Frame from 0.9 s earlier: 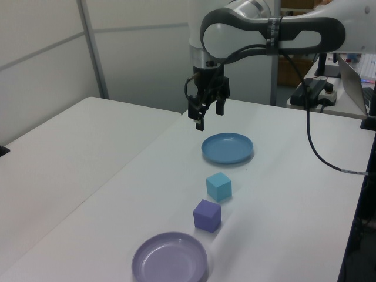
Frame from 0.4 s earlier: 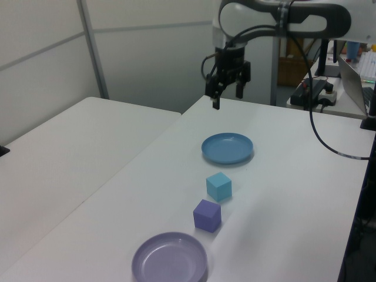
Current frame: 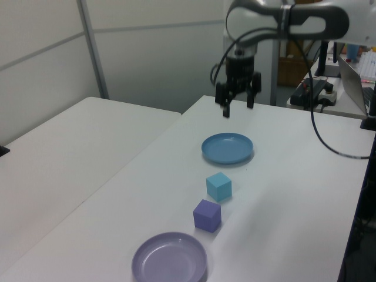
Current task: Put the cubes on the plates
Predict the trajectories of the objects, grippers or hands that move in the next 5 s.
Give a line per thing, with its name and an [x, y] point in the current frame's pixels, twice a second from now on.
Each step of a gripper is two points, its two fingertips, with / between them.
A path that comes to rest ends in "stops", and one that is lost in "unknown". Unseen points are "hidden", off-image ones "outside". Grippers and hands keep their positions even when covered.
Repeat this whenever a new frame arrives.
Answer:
light blue cube: [219, 187] [219, 187] [219, 187] [218, 183] [214, 166] [232, 130] [231, 132] [231, 136] [231, 138] [231, 138] hidden
gripper: [249, 108]/[227, 117] [247, 149]/[224, 158] [236, 179]/[214, 190] [232, 186]/[211, 198] [223, 170]/[207, 177] [240, 133]/[224, 137] [240, 132]/[223, 135] [241, 127]/[219, 134] [233, 147]/[217, 161] [210, 189]/[198, 208] [215, 195]/[201, 215]

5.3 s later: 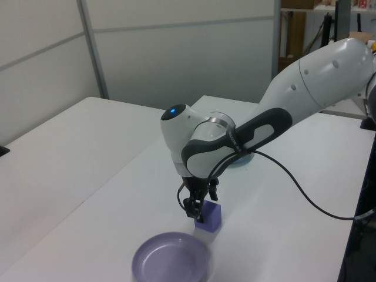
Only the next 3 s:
purple cube: [207, 216] [203, 209] [188, 216] [171, 242] [160, 261] stops
gripper: [214, 201]/[201, 221] [210, 203]/[201, 216] [189, 204]/[180, 218] [176, 223]/[162, 242] [190, 192]/[171, 218] [229, 122]/[207, 144] [235, 105]/[214, 118]

